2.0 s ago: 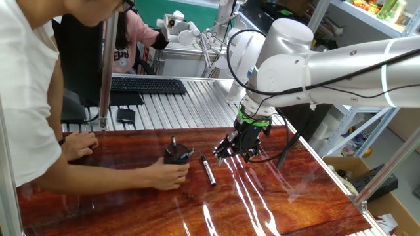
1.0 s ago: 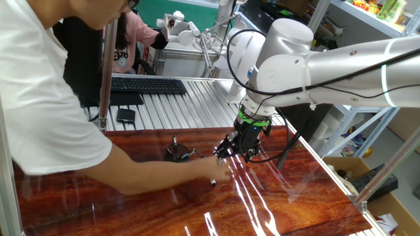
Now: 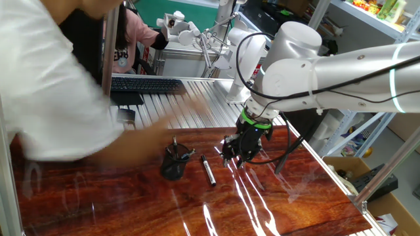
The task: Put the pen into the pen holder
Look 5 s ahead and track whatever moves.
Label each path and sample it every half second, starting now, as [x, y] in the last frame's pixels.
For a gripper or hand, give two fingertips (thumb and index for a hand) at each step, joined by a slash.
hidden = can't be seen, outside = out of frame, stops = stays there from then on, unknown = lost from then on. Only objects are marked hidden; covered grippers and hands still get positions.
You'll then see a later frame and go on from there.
small black case: [126, 115] [126, 115] [126, 115] [126, 115] [126, 115] [126, 115] [126, 115] [126, 116] [126, 116] [122, 106] [113, 87]
hand of man in white shirt on the left: outside [89, 152]/[93, 148] outside outside outside outside outside outside [111, 108]/[124, 112] [111, 101]/[123, 104] [112, 87]/[120, 87]
gripper: [221, 166]/[239, 167] [228, 168]/[231, 168] stops

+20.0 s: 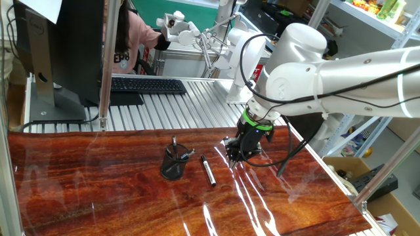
gripper: [230, 168]/[230, 168] [230, 168]/[230, 168] [230, 168]/[230, 168] [230, 168]/[230, 168] [229, 161]/[229, 161] [232, 160]/[232, 160] [230, 161]/[230, 161] [226, 162]/[226, 162] [224, 157]/[226, 157] stops

